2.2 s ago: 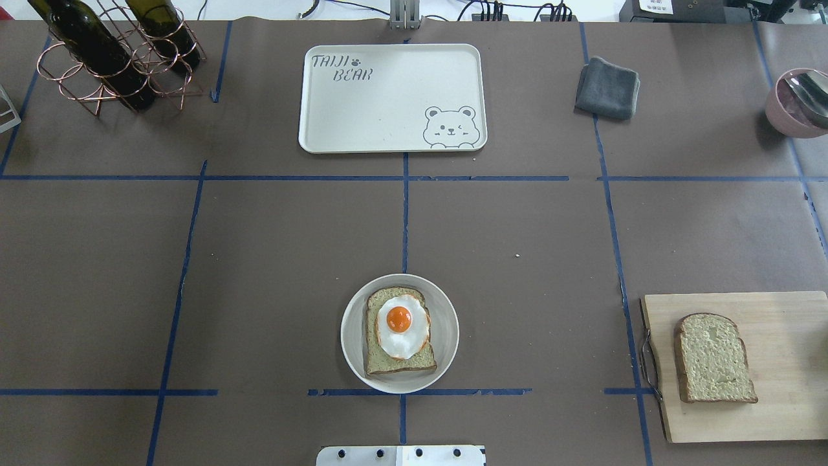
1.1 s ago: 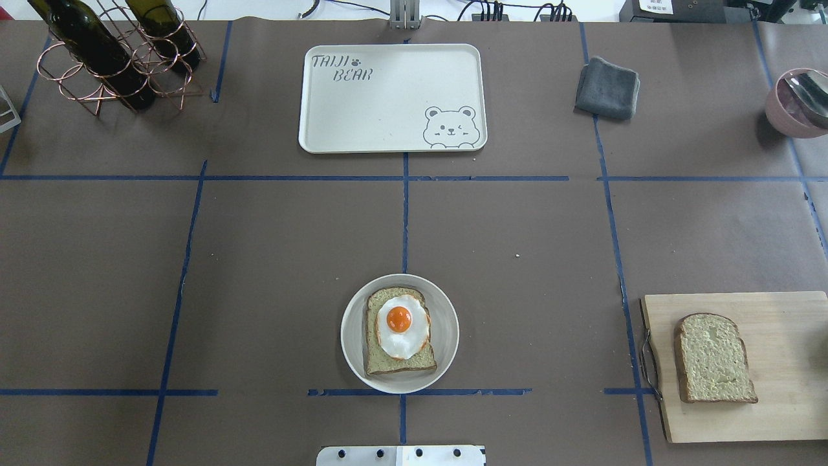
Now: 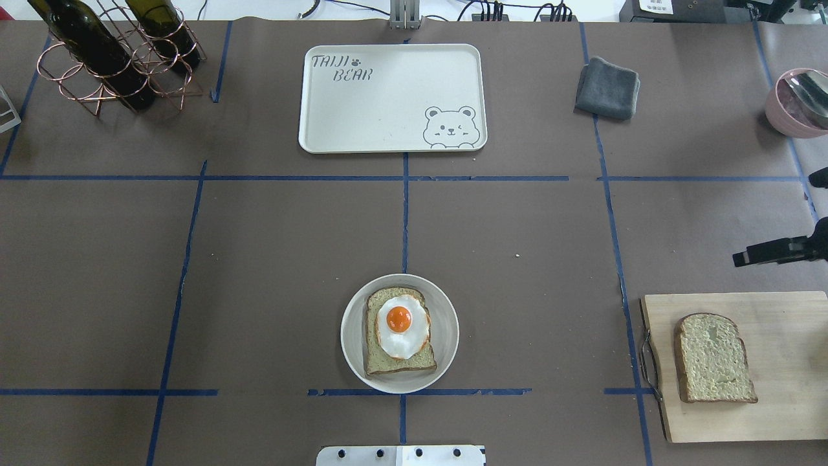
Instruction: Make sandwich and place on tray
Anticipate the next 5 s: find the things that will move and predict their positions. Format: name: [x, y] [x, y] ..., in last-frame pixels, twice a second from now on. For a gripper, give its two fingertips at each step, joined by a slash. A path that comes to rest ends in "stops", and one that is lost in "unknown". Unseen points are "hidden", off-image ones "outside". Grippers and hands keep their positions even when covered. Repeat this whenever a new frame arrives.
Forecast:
plain bread slice: [714, 359] [714, 359] [714, 359] [714, 359] [712, 359] [709, 360] [684, 352] [638, 336] [573, 322] [471, 308] [404, 310]
robot's right gripper: [747, 255]/[786, 253] [719, 309]/[760, 307] [733, 331]/[767, 328] [724, 339]/[753, 337] [721, 342]/[747, 340] [730, 342]/[735, 342] [728, 343]/[730, 343] [703, 339]/[704, 339] [596, 286]/[597, 286] [476, 265]/[477, 265] [424, 291]/[426, 290]

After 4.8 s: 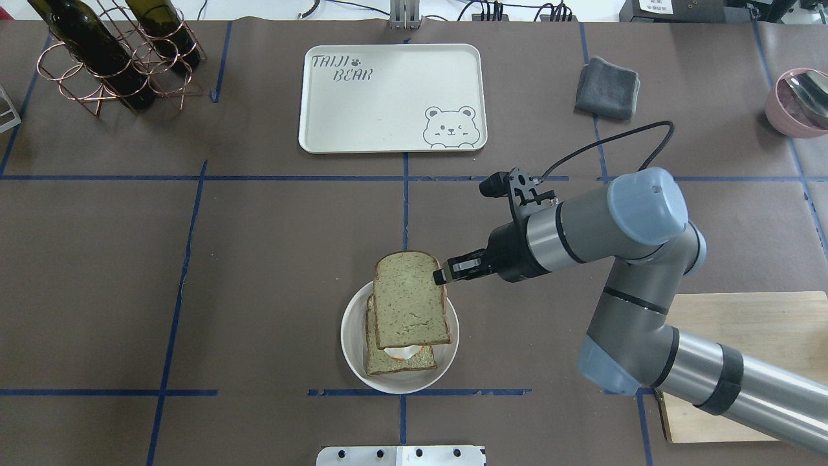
plain bread slice: [411, 300] [394, 324] stops
robot's left gripper: outside outside outside outside outside outside [13, 105]/[52, 123] [148, 166]/[193, 177] [245, 227]/[293, 227] [299, 272]/[339, 270] [317, 302]/[354, 300]
robot's right gripper: [435, 278]/[437, 278] [421, 301]/[423, 301] [421, 298]/[434, 295] [476, 233]/[517, 233] [630, 193]/[670, 183] [804, 196]/outside outside outside outside outside outside

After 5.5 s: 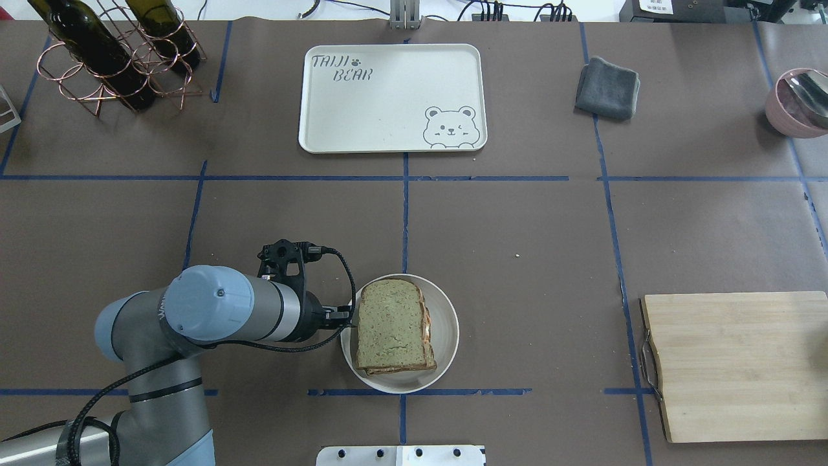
plain bread slice: [391, 325] [387, 324] [392, 317] [394, 266] [394, 176] [393, 92] [392, 83] [388, 93] stops
round white plate: [400, 333] [397, 333] [400, 325] [400, 273] [398, 184] [396, 100] [394, 90] [393, 97] stops
bread slice with fried egg: [400, 331] [396, 331] [399, 324] [400, 272] [399, 184] [397, 100] [396, 90] [395, 97] stops
robot's left gripper: [331, 314]/[360, 314] [344, 319]/[356, 318] [351, 319]/[353, 319] [340, 280]/[342, 280] [329, 175]/[330, 175] [350, 94]/[352, 94] [353, 84]/[355, 84] [338, 86]/[365, 83] [285, 79]/[329, 79] [152, 127]/[200, 138] outside

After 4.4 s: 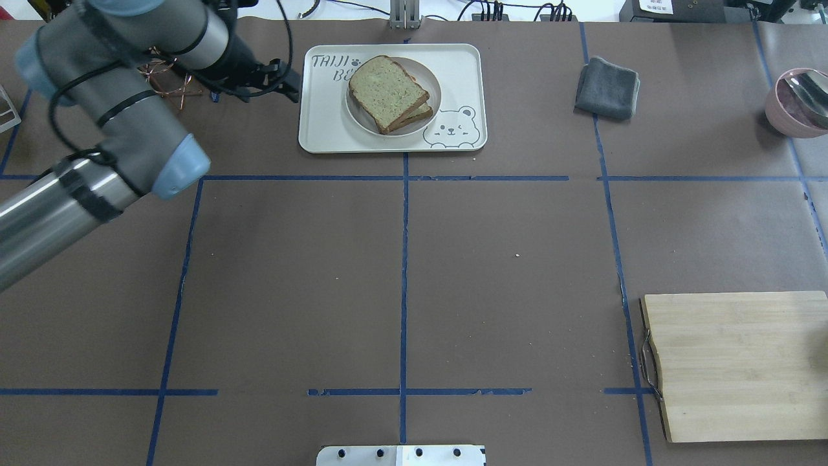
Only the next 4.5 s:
robot's left gripper: [194, 117]/[240, 124] outside/[31, 165] outside outside outside outside stops

